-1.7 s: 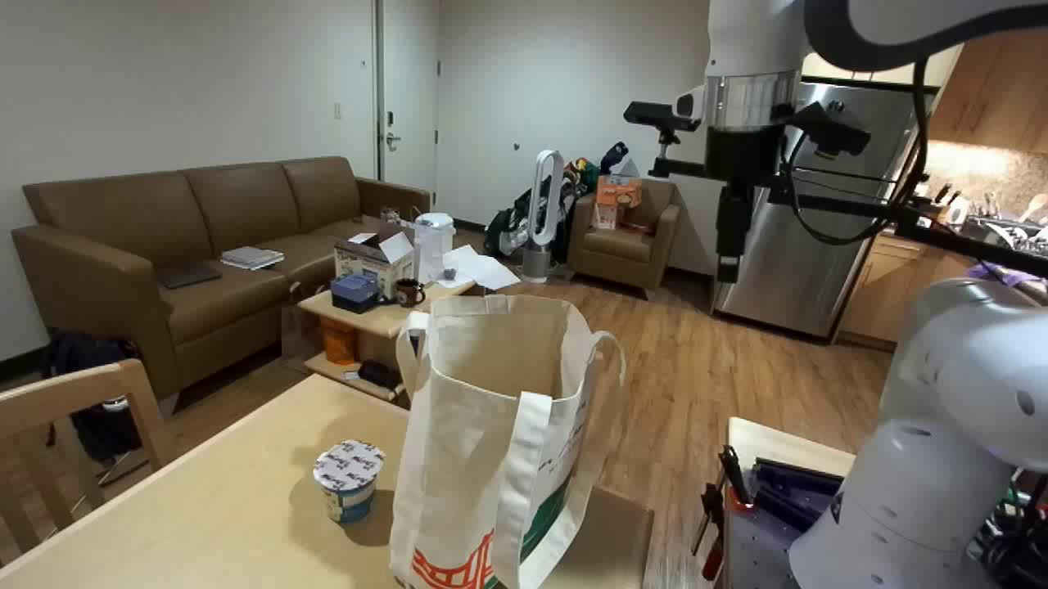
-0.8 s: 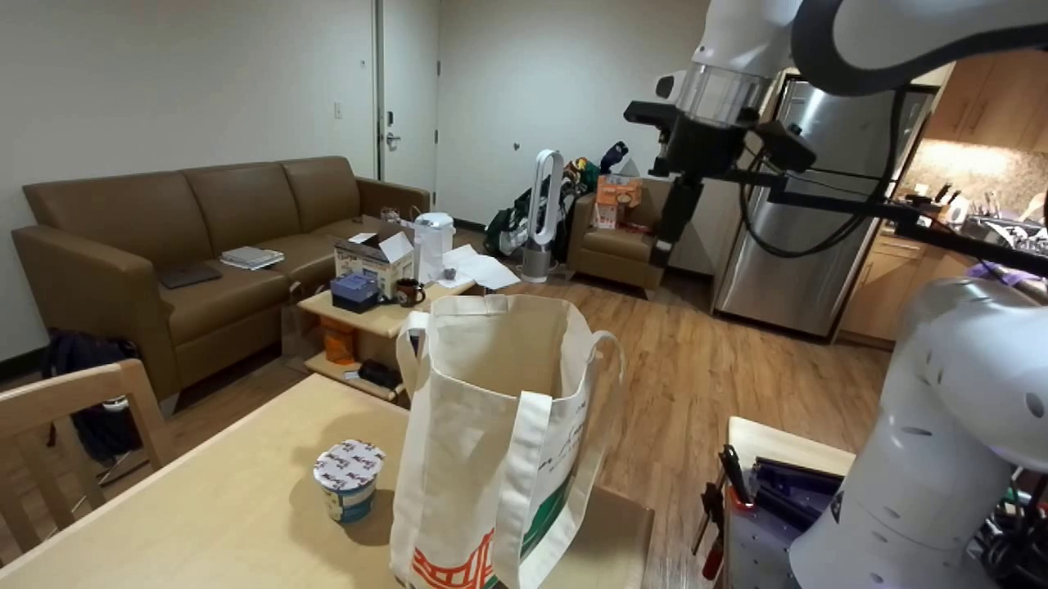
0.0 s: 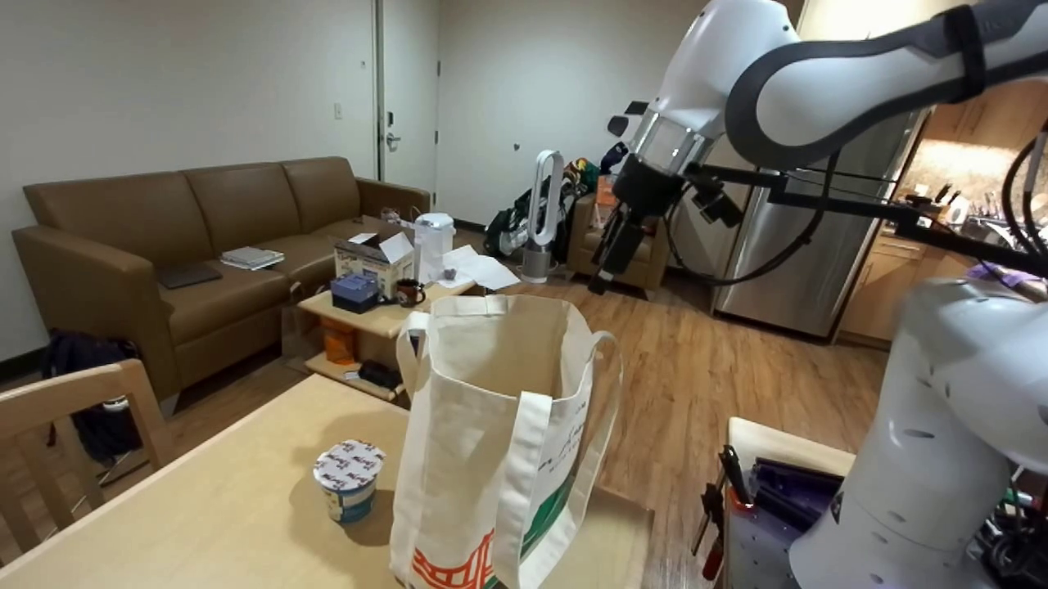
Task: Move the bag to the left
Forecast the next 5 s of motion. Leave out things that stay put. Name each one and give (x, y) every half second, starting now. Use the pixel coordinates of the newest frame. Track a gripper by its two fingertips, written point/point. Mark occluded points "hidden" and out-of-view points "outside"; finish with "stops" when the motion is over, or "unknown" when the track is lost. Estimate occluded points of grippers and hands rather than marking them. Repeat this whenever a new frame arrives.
gripper: (597, 265)/(595, 291) (552, 266)/(568, 296) (527, 268)/(546, 297) (493, 289)/(529, 319) (447, 314)/(501, 343) (460, 313)/(524, 337) (462, 316)/(525, 340) (474, 314)/(540, 330) (495, 305)/(569, 307) (527, 373)/(612, 371) (551, 431)/(637, 443)

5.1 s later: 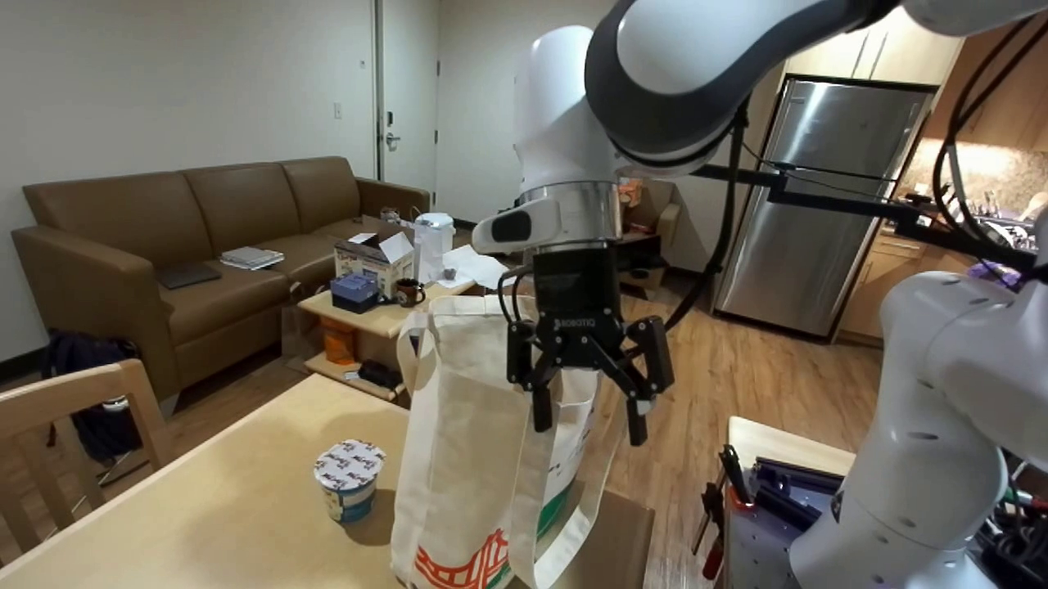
white canvas tote bag: (498, 453) (498, 453) (498, 453) (498, 453) (482, 462) (457, 474) (425, 488) (368, 503) (332, 512) (317, 524) (340, 516)
gripper: (549, 430)/(635, 442) (527, 382)/(608, 401) (542, 387)/(604, 415) (561, 417)/(594, 440) (514, 456)/(522, 462) (423, 472)/(424, 474) (319, 549)/(321, 551) outside outside outside outside

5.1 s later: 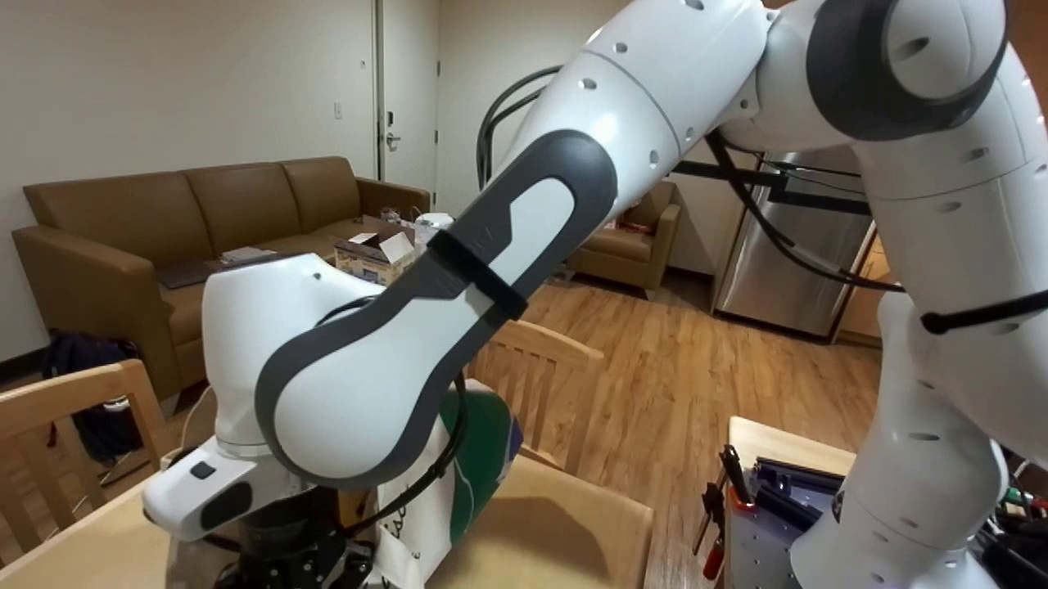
white canvas tote bag: (344, 514) (354, 514) (373, 511) (395, 508) (442, 503) (529, 505) (581, 524) (574, 539) (544, 548) (551, 548) (540, 548)
gripper: outside outside outside outside (375, 579)/(376, 580) outside outside outside outside outside outside

